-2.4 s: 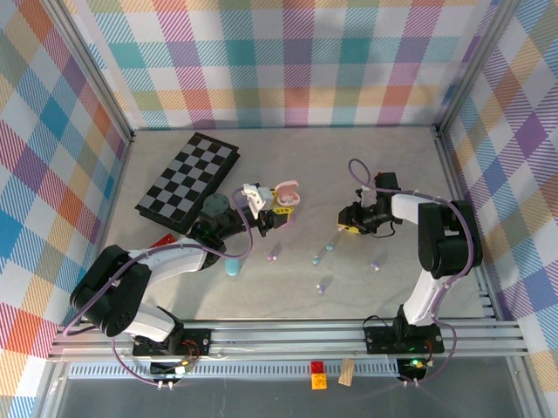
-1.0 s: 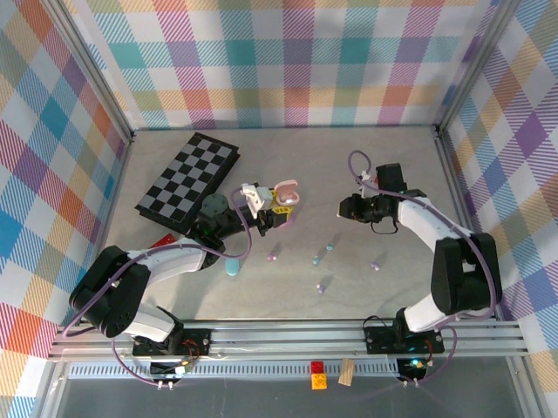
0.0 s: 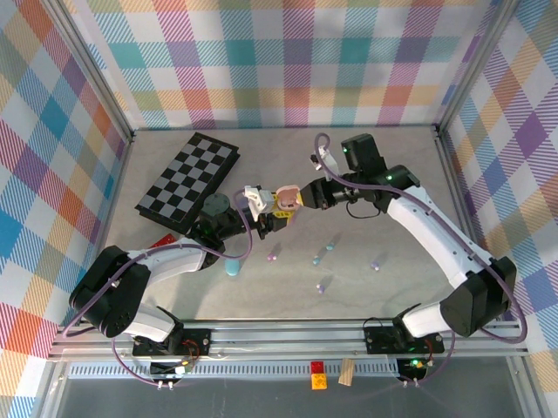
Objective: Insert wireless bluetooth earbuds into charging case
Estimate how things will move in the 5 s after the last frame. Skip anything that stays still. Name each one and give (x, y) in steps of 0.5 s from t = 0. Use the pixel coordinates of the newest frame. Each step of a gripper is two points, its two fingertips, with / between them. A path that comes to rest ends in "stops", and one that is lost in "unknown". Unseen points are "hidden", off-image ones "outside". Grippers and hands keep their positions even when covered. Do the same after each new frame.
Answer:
peach charging case: (288, 199) (288, 200) (289, 200) (288, 200) (287, 199) (287, 199) (287, 199) (287, 199) (288, 194) (288, 189) (282, 183)
robot's left gripper: (289, 200)/(294, 210) (290, 201)/(294, 212) (290, 202)/(294, 212) (290, 201)/(294, 212) (290, 201)/(294, 211) (289, 200)/(294, 210) (289, 200)/(294, 210) (289, 199)/(293, 209) (289, 192)/(294, 202) (287, 186)/(292, 196) (282, 180)/(288, 191)
robot's right gripper: (303, 194)/(307, 192) (302, 198)/(306, 196) (301, 198)/(305, 196) (298, 199)/(304, 195) (296, 197)/(301, 194) (297, 196)/(303, 193) (297, 196)/(308, 189) (278, 177)/(291, 170) (286, 191)/(298, 184) (296, 174)/(306, 179) (284, 178)/(288, 184)

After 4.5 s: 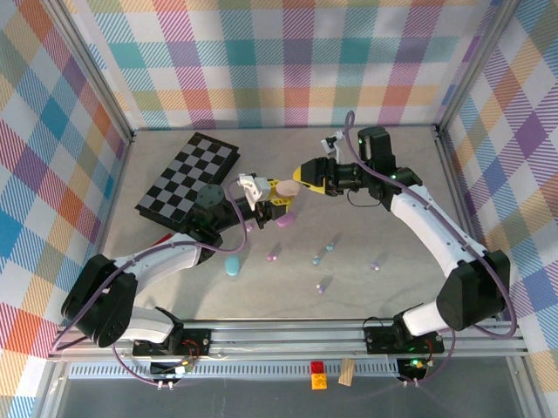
peach charging case: (288, 189) (282, 183) (281, 182) (282, 178) (283, 172) (292, 179) (315, 199) (320, 204) (322, 204) stops
robot's left gripper: (287, 186)/(292, 197) (282, 180)/(288, 191) (283, 180)/(289, 191) (284, 179)/(290, 189) (284, 174)/(291, 187) (270, 170)/(288, 204) (261, 181)/(281, 211) (262, 190)/(281, 217) (264, 190)/(283, 215) (273, 196)/(287, 216) (281, 210)/(292, 226)
robot's right gripper: (296, 174)/(306, 179) (285, 177)/(288, 184) (285, 178)/(286, 182) (284, 175)/(285, 178) (286, 172)/(287, 174) (303, 160)/(305, 162) (320, 194)/(323, 196) (324, 198)/(328, 202) (338, 186)/(354, 195) (342, 189)/(359, 198) (344, 190)/(361, 199)

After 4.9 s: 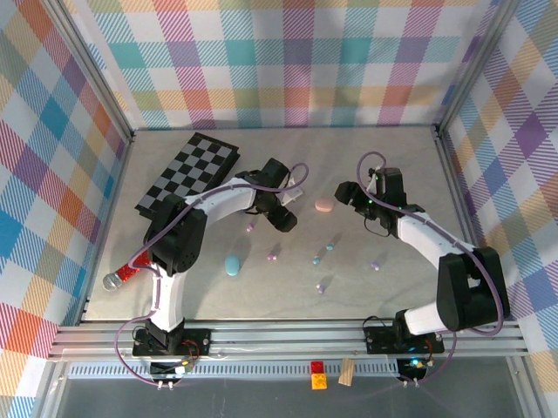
pink-purple charging case: hidden hidden hidden hidden (302, 210) (303, 206) (305, 201) (306, 193) (306, 182) stops
robot's left gripper: (281, 209)/(292, 225) (282, 213)/(291, 226) (284, 215)/(289, 223) (293, 208)/(297, 218) (306, 210)/(308, 222) (306, 212)/(308, 224) (303, 205)/(308, 229) (295, 181)/(306, 209) (299, 180)/(308, 205) (305, 181)/(310, 203) (306, 182)/(311, 199)
robot's right gripper: (344, 190)/(360, 199) (344, 192)/(361, 201) (344, 193)/(360, 202) (331, 202)/(345, 210) (313, 207)/(323, 214) (307, 210)/(312, 214) (309, 209)/(311, 211) (314, 182)/(314, 184) (315, 174)/(314, 177) stops

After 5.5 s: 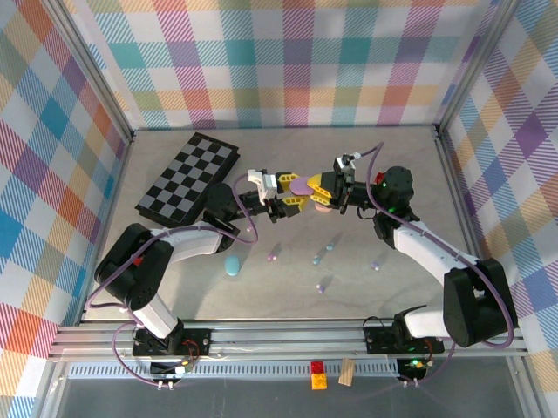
pink-purple charging case: (302, 186) (302, 187) (304, 190) (302, 197) (300, 204) (299, 205) (298, 203) (296, 201) (288, 194) (271, 181) (255, 170)
robot's left gripper: (306, 183)/(310, 198) (307, 184)/(310, 198) (308, 187)/(310, 199) (305, 195)/(307, 206) (303, 204)/(304, 215) (303, 205)/(303, 216) (302, 204)/(303, 215) (302, 204)/(302, 215) (292, 197)/(294, 208) (271, 181)/(275, 191) (259, 173)/(263, 182)
robot's right gripper: (312, 177)/(311, 181) (311, 179)/(310, 182) (312, 178)/(312, 186) (316, 173)/(332, 170) (302, 206)/(316, 181) (302, 205)/(316, 179) (302, 201)/(318, 175) (308, 183)/(329, 159) (326, 180)/(350, 165) (315, 212)/(333, 211) (278, 235)/(295, 233)

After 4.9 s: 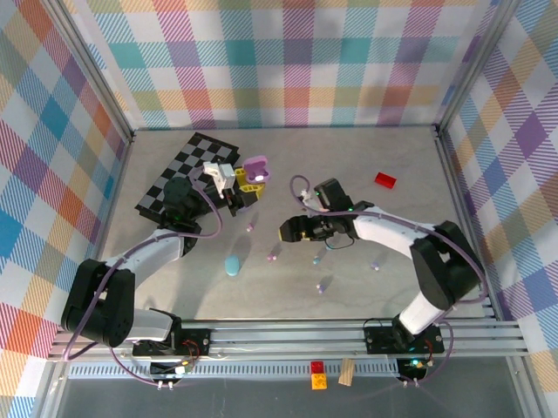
pink-purple charging case: (256, 171) (251, 169) (242, 165) (241, 164) (241, 164) (241, 165) (241, 165) (241, 164) (240, 163) stops
robot's left gripper: (259, 173)/(264, 183) (255, 171)/(259, 181) (245, 168)/(250, 177) (244, 168)/(250, 177) (243, 167)/(249, 176) (244, 168)/(249, 177) (244, 168)/(249, 177) (244, 168)/(249, 177) (242, 166)/(248, 175) stops
robot's right gripper: (283, 234)/(301, 232) (264, 238)/(279, 234) (263, 246)/(273, 242) (263, 250)/(273, 246) (264, 252)/(273, 247) (267, 260)/(274, 256) (269, 260)/(274, 257) (270, 262)/(274, 259) (273, 259)/(276, 257) (301, 232)/(305, 232) (313, 230)/(317, 230)

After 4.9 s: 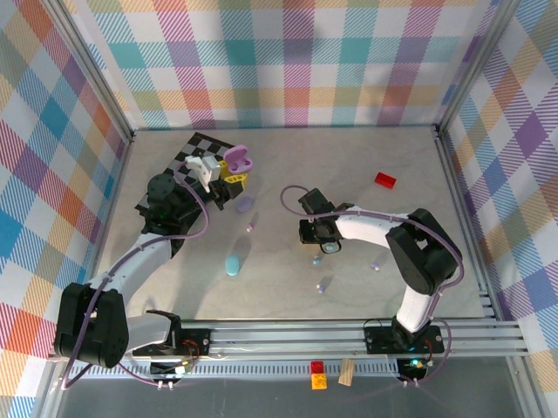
pink-purple charging case: (237, 160) (238, 160) (239, 161) (257, 176) (274, 190) (282, 196) (282, 196) (282, 196) (282, 196) (283, 196) (257, 179)
pink-purple earbud: hidden hidden hidden hidden (286, 195) (287, 196) (285, 197) (285, 198) (286, 200) (288, 200) (262, 183)
robot's left gripper: (240, 163)/(247, 172) (240, 163)/(247, 172) (241, 164)/(248, 173) (263, 178)/(268, 188) (284, 199)/(287, 210) (285, 199)/(287, 210) (285, 199)/(288, 210) (285, 199)/(288, 210) (285, 199)/(288, 210) (286, 198)/(288, 210) (263, 184)/(268, 194)
robot's right gripper: (309, 232)/(314, 232) (310, 230)/(315, 230) (316, 220)/(321, 220) (310, 187)/(315, 185) (292, 187)/(296, 184) (296, 190)/(300, 187) (292, 191)/(296, 188) (292, 191)/(295, 188) (290, 193)/(297, 188) (304, 180)/(318, 172) (303, 182)/(318, 181)

